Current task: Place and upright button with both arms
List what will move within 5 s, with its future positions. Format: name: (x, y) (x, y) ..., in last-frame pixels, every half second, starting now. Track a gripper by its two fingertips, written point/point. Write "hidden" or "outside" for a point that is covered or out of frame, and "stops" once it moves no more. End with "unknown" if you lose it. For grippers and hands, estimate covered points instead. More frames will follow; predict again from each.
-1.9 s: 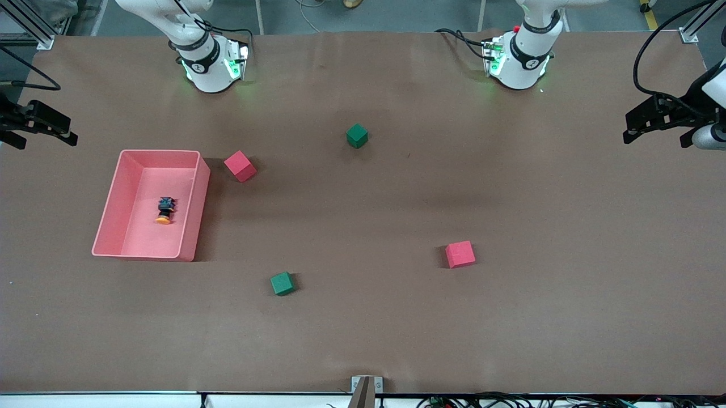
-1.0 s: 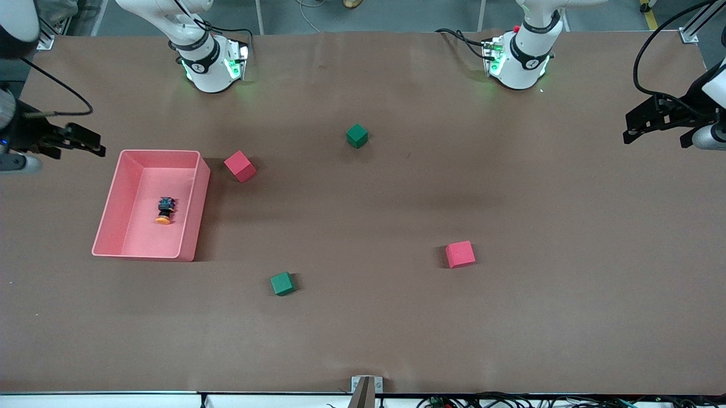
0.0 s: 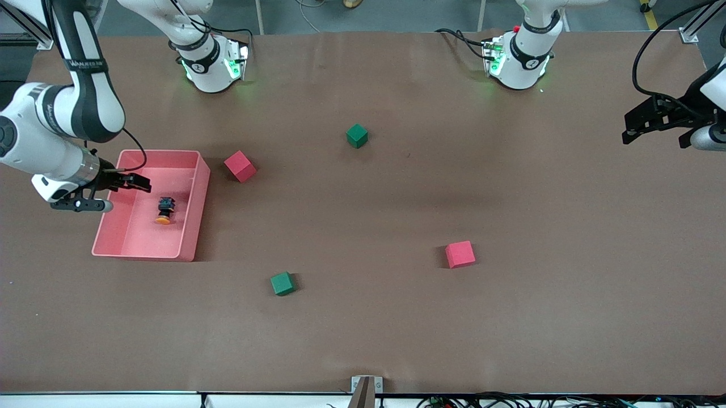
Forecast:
black push button with orange cap: (166, 211) (166, 211) (166, 211) (166, 211) (165, 211) (152, 212) (182, 215) (236, 217) (309, 217) (370, 216) (370, 211)
robot's right gripper: (117, 187)/(147, 188) (135, 197)/(163, 198) (148, 200)/(175, 201) (157, 201)/(174, 202) (159, 202)/(172, 201) (151, 202)/(164, 201) (149, 202)/(164, 201) (250, 202)/(265, 200) (340, 211)/(353, 210) (361, 205)/(373, 204) (361, 202)/(380, 201)

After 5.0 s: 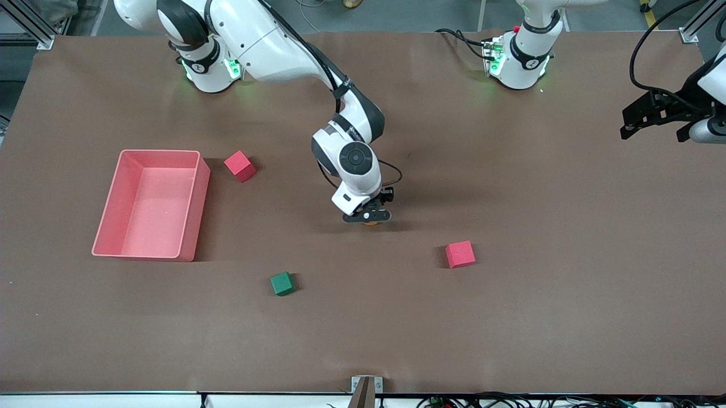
robot's left gripper: (624, 136)/(676, 138) (614, 143)/(664, 146) (539, 179)/(583, 180) (451, 200)/(488, 203) (402, 206)/(435, 209) (365, 211)/(395, 211) (353, 214)/(383, 213) (354, 218)/(382, 216) (357, 219)/(378, 217) (362, 221)/(373, 219) (393, 214)/(403, 210)
robot's right gripper: (360, 203)/(381, 202) (311, 209)/(345, 212) (187, 178)/(226, 190) (43, 154)/(89, 162) (20, 149)/(69, 153) (20, 141)/(69, 144) stops

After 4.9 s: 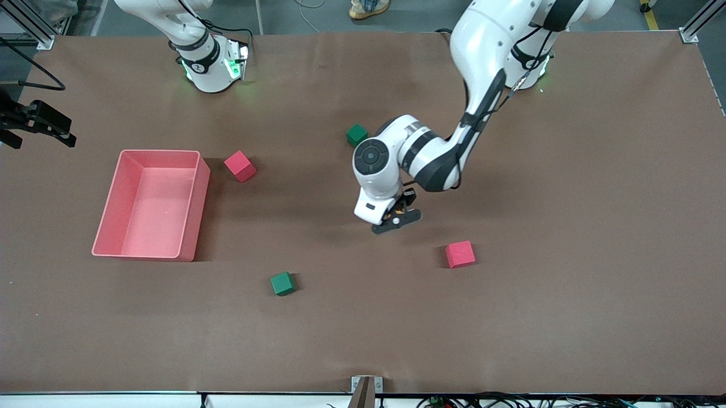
black push button with orange cap: hidden hidden hidden hidden (628, 237) (631, 235) (628, 233) (623, 231) (617, 225) stops
robot's left gripper: (386, 213)/(397, 209) (446, 229)/(456, 222) (537, 237)/(544, 226) (607, 242)/(613, 230) (624, 246)/(625, 235) (645, 242)/(644, 231) (635, 239)/(634, 228) (634, 240)/(633, 228) (631, 249)/(629, 220) (630, 248)/(629, 218) (629, 242)/(630, 212)

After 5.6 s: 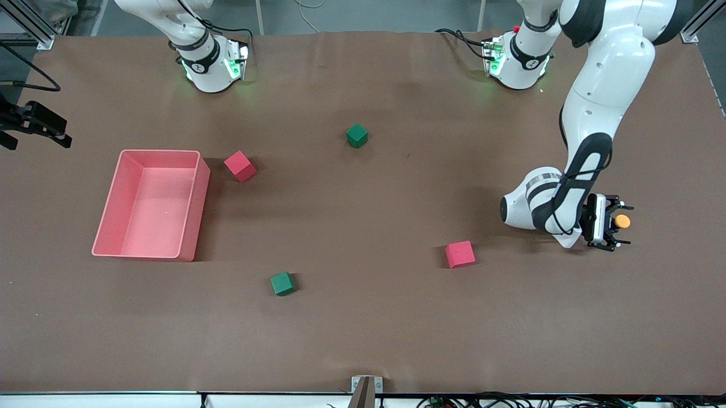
robot's left gripper: (629, 241)/(632, 210) (628, 243)/(634, 208) (616, 247)/(636, 211) (612, 228)/(646, 200) (612, 211)/(651, 190) (600, 179)/(645, 169) (607, 145)/(656, 142) (612, 128)/(662, 125) (610, 123)/(660, 120) (617, 118)/(667, 114) (615, 117)/(666, 113)

